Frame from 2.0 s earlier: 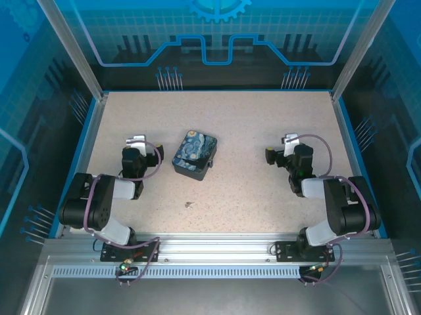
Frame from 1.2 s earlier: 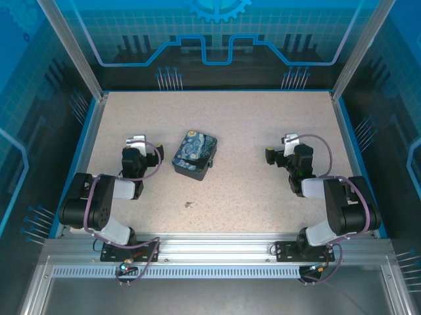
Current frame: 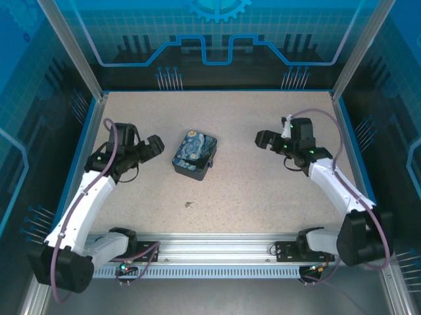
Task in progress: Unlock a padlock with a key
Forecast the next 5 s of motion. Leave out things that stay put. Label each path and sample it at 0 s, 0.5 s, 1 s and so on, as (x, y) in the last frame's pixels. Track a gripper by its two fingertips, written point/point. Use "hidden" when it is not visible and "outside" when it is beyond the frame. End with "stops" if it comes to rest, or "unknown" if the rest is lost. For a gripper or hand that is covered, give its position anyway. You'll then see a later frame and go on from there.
Starry Night tin box: (195, 155) (195, 155) (201, 152) (211, 147) (216, 146) stops
robot's left gripper: (133, 155)/(156, 145) (166, 170)/(186, 159) (179, 159)/(198, 148) (187, 143)/(206, 134) (194, 137)/(213, 128) (183, 134)/(202, 125) (172, 158)/(192, 149) (176, 191)/(194, 190) (178, 197)/(191, 198) (179, 200)/(189, 200) (180, 200)/(189, 201)
robot's right gripper: (262, 136)/(281, 143) (221, 122)/(237, 128) (202, 125)/(215, 132) (221, 133)/(233, 144) (231, 130)/(243, 143) (244, 119)/(258, 133) (235, 143)/(256, 148) (238, 173)/(258, 174) (232, 173)/(250, 174) stops

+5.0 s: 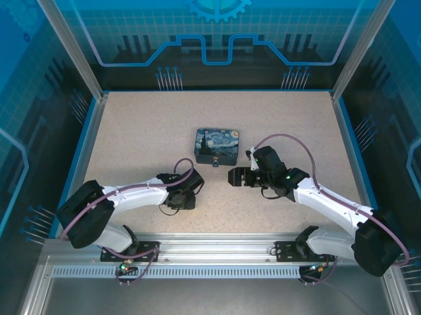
small keys on a ring: hidden hidden hidden (222, 163) (225, 162) (227, 160) (227, 158) (228, 156) (233, 148) (230, 144) (227, 149)
robot's left gripper: (180, 200)/(189, 201) (184, 200)/(187, 201) (193, 192)/(193, 192) (211, 166)/(211, 166) (219, 161)/(219, 160) (221, 159)/(221, 159) (221, 159)/(221, 159) (221, 159)/(221, 159) (208, 156)/(224, 152) (213, 148)/(224, 152) (215, 143)/(223, 146)
robot's right gripper: (232, 174)/(250, 175) (232, 172)/(252, 175) (238, 166)/(258, 171) (240, 152)/(250, 158) (237, 154)/(241, 156) (233, 154)/(237, 156) (231, 152)/(234, 153) (231, 153)/(231, 153) (237, 142)/(237, 142) (232, 137)/(232, 137) (230, 141)/(230, 141)

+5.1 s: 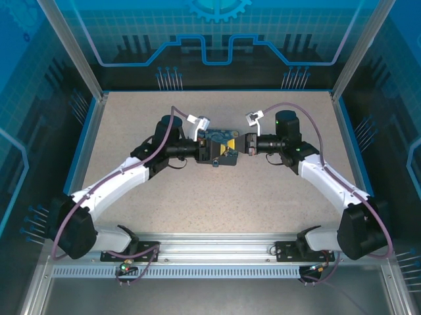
small keys on a ring: (227, 150) (227, 150) (226, 150) (226, 149) (225, 148) (225, 148) (225, 145) (224, 141) (227, 140) stops
robot's left gripper: (218, 144)/(224, 146) (224, 146)/(228, 148) (218, 147)/(224, 149) (218, 148)/(223, 150) (224, 148)/(226, 149) (226, 147)/(227, 147) (224, 146)/(224, 146) (223, 139)/(223, 139) (226, 140)/(226, 140) (225, 136)/(225, 136) (225, 133)/(225, 133)
robot's right gripper: (229, 142)/(230, 142) (227, 144)/(228, 144) (228, 143)/(228, 144) (227, 144)/(227, 144) (227, 142)/(227, 142) (225, 137)/(228, 138) (239, 136)/(243, 138) (237, 141)/(241, 143) (233, 140)/(238, 140) (230, 140)/(234, 140) (229, 140)/(230, 140)

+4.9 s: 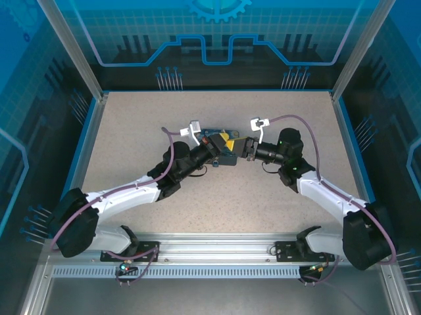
small keys on a ring: (227, 138) (226, 138) (226, 140) (226, 143) (225, 144) (225, 144) (225, 142) (224, 138) (221, 136) stops
robot's left gripper: (224, 134)/(225, 133) (224, 133)/(224, 133) (222, 137)/(226, 135) (218, 135)/(223, 133) (220, 133)/(222, 131) (221, 133)/(221, 132) (221, 131)/(221, 131) (218, 128)/(218, 128) (213, 127)/(214, 127) stops
robot's right gripper: (228, 140)/(230, 140) (228, 140)/(229, 140) (229, 143)/(229, 143) (228, 144)/(228, 144) (228, 145)/(228, 145) (228, 145)/(229, 145) (239, 143)/(243, 143) (240, 134)/(243, 138) (232, 129)/(233, 134) (225, 129)/(226, 134) (223, 130)/(224, 133)

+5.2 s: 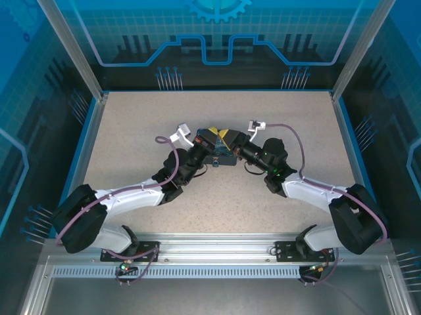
small keys on a ring: (219, 135) (219, 135) (218, 135) (220, 139) (224, 147) (227, 150) (224, 147) (218, 148) (217, 147) (219, 147) (219, 142)
robot's left gripper: (212, 128)/(212, 127) (211, 127)/(211, 127) (210, 127)/(210, 127) (203, 134)/(210, 127) (192, 131)/(203, 125) (204, 147)/(211, 136) (211, 147)/(216, 137) (214, 146)/(217, 139) (215, 144)/(216, 141) (217, 142)/(217, 142) (215, 132)/(215, 132)
robot's right gripper: (223, 130)/(224, 133) (222, 130)/(223, 133) (222, 131)/(222, 131) (225, 132)/(225, 132) (230, 144)/(230, 144) (233, 148)/(233, 148) (228, 146)/(228, 146) (223, 144)/(224, 144) (222, 146)/(222, 146) (219, 148)/(228, 141) (239, 137)/(249, 138)

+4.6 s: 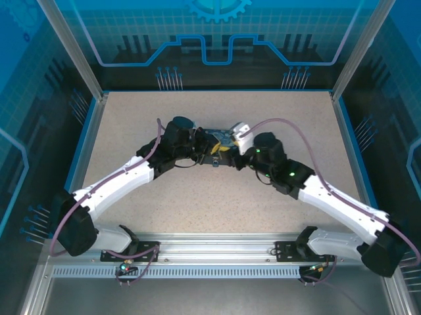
small keys on a ring: (219, 147) (219, 140) (220, 136) stops
robot's left gripper: (217, 141)/(217, 141) (215, 129)/(215, 129) (215, 125)/(215, 125) stops
robot's right gripper: (224, 145)/(235, 138) (236, 137)/(244, 140) (231, 127)/(233, 133) (226, 126)/(227, 131) (224, 127)/(225, 131) (224, 129)/(224, 131) (224, 132)/(225, 133) stops

